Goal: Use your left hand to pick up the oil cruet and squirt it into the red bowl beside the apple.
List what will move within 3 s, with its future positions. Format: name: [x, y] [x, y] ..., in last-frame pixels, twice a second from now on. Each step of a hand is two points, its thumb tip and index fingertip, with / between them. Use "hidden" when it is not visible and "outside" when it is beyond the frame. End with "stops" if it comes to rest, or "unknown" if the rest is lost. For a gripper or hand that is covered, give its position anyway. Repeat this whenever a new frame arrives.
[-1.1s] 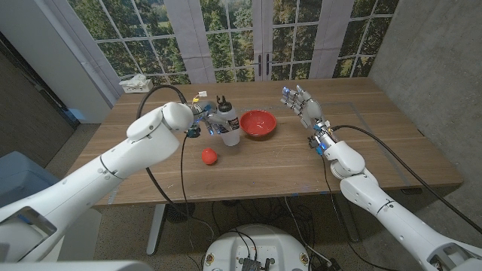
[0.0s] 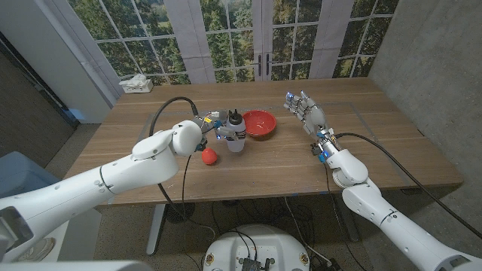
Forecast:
translucent oil cruet with black cap: [236, 132] [237, 136] [240, 140] [255, 149] [260, 161] [255, 172] [251, 181]
left robot hand: [237, 139]/[240, 122] [238, 142]/[239, 125] [237, 145]/[236, 124] [241, 145]/[235, 121] [241, 137]/[229, 109] [237, 123]/[224, 102] [229, 108]/[220, 94]

